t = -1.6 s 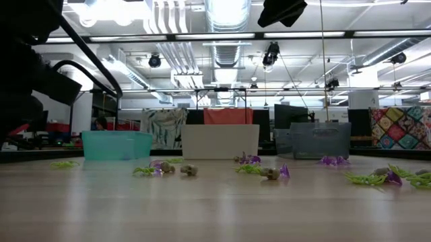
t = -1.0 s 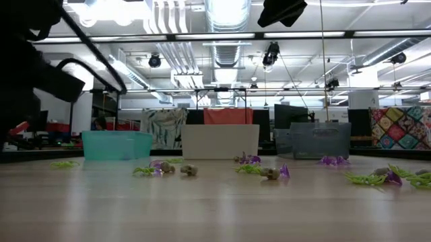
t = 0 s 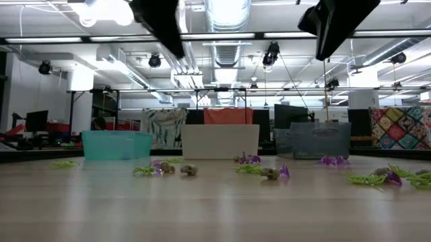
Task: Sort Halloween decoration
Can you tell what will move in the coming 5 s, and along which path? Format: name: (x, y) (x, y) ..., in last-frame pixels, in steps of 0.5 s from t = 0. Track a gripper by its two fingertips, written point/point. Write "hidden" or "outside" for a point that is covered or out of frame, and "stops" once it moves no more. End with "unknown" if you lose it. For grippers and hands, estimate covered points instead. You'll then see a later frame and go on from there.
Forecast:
small toy skull: (180, 55) (197, 96) (207, 121) hidden hidden hidden hidden hidden hidden hidden hidden
robot's left gripper: (180, 57)/(181, 56) (208, 90)/(210, 90) (203, 127)/(206, 129) (206, 113)/(212, 114) (224, 72)/(228, 71) (219, 39)/(222, 33) (198, 8)/outside stops
robot's right gripper: (327, 54)/(324, 56) (322, 30)/(318, 34) (318, 32)/(315, 35) (318, 46)/(316, 49) (329, 78)/(328, 80) (360, 112)/(357, 112) (348, 119)/(344, 118) (347, 128)/(338, 126) (344, 140)/(336, 137) (338, 140)/(331, 137) (341, 151)/(335, 148)

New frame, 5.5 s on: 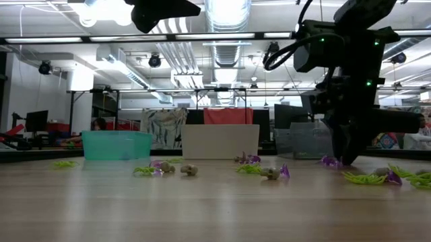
purple plastic ring: (341, 162) (347, 162) (361, 161) (361, 161) (361, 161) (326, 162) (306, 162) (306, 162) (305, 162) (293, 163) (293, 163)
robot's left gripper: (198, 10)/outside (198, 9)/outside (200, 4)/outside stops
robot's right gripper: (348, 166)/(342, 162) (345, 161)/(344, 161) (338, 132)/(338, 132) (356, 141)/(351, 140) (372, 169)/(359, 164) (363, 167)/(363, 167) (323, 147)/(322, 147) (300, 148)/(291, 146) (308, 165)/(303, 163) (305, 164)/(305, 164) (290, 147)/(285, 147)

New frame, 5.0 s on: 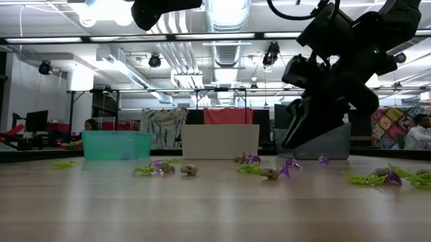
purple plastic ring: (293, 163) (292, 163) (291, 163) (290, 157) (288, 141) (233, 103) (178, 65) (143, 91) (133, 112) (133, 122) (134, 132)
robot's left gripper: (199, 2)/outside (199, 2)/outside (199, 2)/outside (199, 1)/outside outside outside outside outside outside outside outside
robot's right gripper: (290, 147)/(285, 147) (294, 170)/(289, 169) (292, 169)/(291, 169) (292, 168)/(292, 168) (279, 135)/(279, 135) (228, 75)/(228, 75) (176, 62)/(176, 62) (143, 89)/(143, 89) (132, 107)/(132, 107) (135, 117)/(135, 117) (135, 124)/(135, 124)

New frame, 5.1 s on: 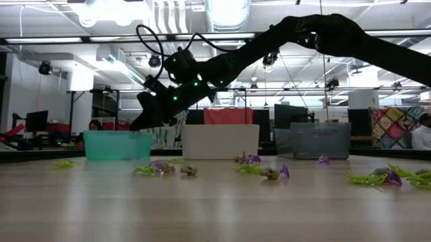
robot's left gripper: outside outside outside outside (119, 65)/(121, 52) (77, 122)/(82, 118) (54, 145)/(58, 150) (58, 150)/(61, 154) (58, 151)/(63, 157) (58, 162)/(61, 168) (61, 164)/(61, 164)
robot's right gripper: (135, 124)/(135, 124) (134, 123)/(134, 124) (136, 114)/(140, 116) (201, 82)/(201, 85) (263, 33)/(261, 39) (286, 31)/(284, 35) (276, 29)/(273, 35) (272, 27)/(269, 32) (268, 22)/(265, 28) (266, 20)/(263, 27) (265, 20)/(262, 25)

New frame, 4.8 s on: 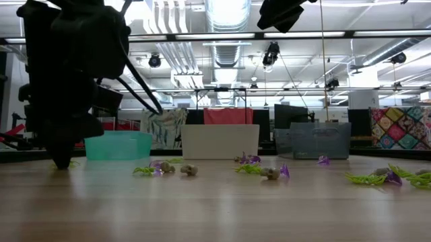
green toy spider: (63, 165) (74, 156) (132, 103) (177, 59) (210, 27) (219, 21) (222, 19) (240, 40) (270, 74) (300, 109) (303, 124)
robot's left gripper: (59, 165)/(61, 168) (72, 154)/(72, 154) (123, 107)/(123, 107) (190, 22)/(190, 22) (204, 25)/(204, 25) (214, 15)/(214, 15) (217, 16)/(217, 16) (216, 17)/(216, 17) (206, 31)/(207, 22) (199, 40)/(201, 30) (199, 41)/(202, 31)
robot's right gripper: (265, 20)/(262, 26) (268, 27)/(265, 33) (247, 41)/(244, 46) (231, 18)/(227, 24) (230, 21)/(227, 26) (228, 24)/(225, 28) (226, 21)/(224, 24) (225, 22)/(225, 22) (231, 44)/(231, 44) (302, 107)/(302, 107) (312, 134)/(312, 134)

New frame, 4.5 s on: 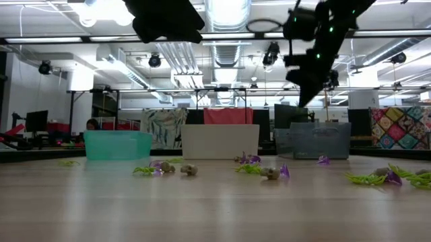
green toy spider: (300, 109) (303, 124) (306, 139) (306, 148) hidden hidden hidden hidden hidden hidden hidden
robot's left gripper: (199, 40)/(201, 30) (199, 41)/(202, 31) (199, 41)/(202, 31) (198, 42)/(200, 33) (198, 43)/(200, 34) (198, 43)/(200, 34) (198, 43)/(200, 33) (195, 50)/(195, 40) (192, 97)/(189, 94) (191, 149)/(189, 153) (191, 157)/(190, 162)
robot's right gripper: (302, 107)/(302, 107) (312, 134)/(312, 134) (306, 137)/(306, 137) (306, 143)/(306, 143) (304, 142)/(303, 141) (304, 127)/(304, 125) (310, 89)/(312, 89) (322, 57)/(322, 61) (321, 42)/(318, 49) (316, 53)/(314, 59) (315, 55)/(313, 61)

